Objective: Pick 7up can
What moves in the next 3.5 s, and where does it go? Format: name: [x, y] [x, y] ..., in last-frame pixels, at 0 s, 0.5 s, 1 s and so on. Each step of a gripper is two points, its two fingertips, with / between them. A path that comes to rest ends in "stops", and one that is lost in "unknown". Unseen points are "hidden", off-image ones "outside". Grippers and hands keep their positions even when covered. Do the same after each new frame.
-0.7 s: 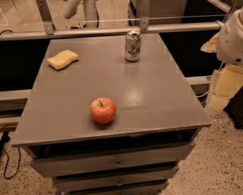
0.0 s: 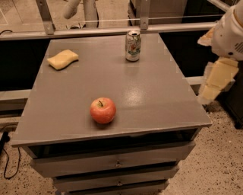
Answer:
7up can: [133, 46] [133, 46] [133, 46] [133, 46] [133, 46] [133, 46] [132, 46] [132, 41]
robot gripper: [203, 102]/[209, 78] [178, 79]/[184, 59] [156, 64]/[162, 48] [140, 57]/[146, 42] [131, 55]/[137, 42] [125, 56]/[131, 42] [122, 53]/[125, 44] [122, 48]/[125, 39]

